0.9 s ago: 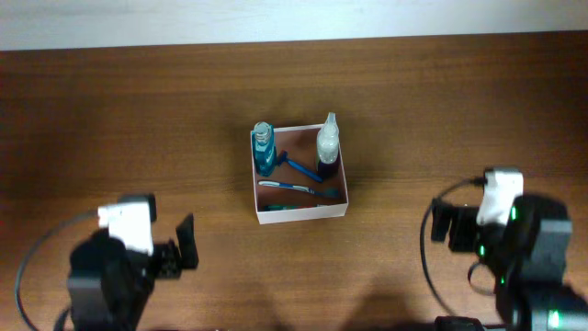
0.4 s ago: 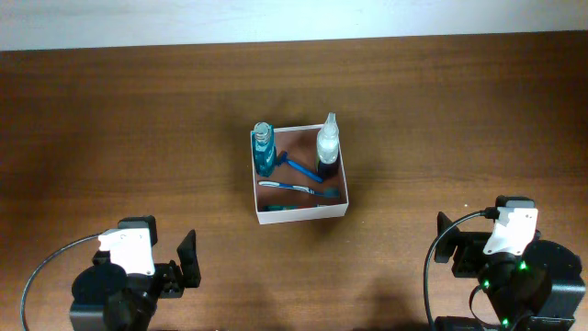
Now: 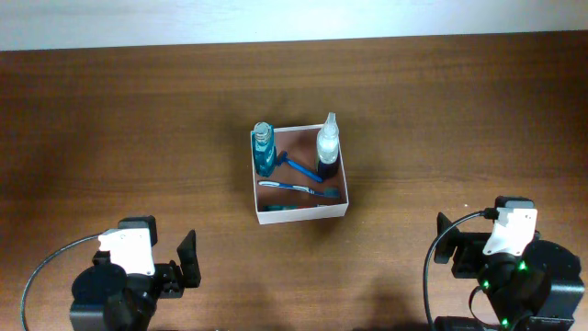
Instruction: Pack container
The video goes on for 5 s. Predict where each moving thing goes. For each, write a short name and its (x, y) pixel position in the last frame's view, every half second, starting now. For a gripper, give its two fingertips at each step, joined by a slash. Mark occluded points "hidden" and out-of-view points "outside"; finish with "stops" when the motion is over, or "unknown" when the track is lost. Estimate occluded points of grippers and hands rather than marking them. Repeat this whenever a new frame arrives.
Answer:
robot's left gripper: (138, 236)/(192, 234) (138, 237)/(192, 234) (138, 237)/(192, 234) (138, 237)/(193, 234) (137, 242)/(191, 238) (145, 207)/(196, 206) (150, 211)/(199, 210) stops
robot's right gripper: (439, 216)/(494, 217) (419, 202)/(473, 193) (406, 205)/(454, 195) stops

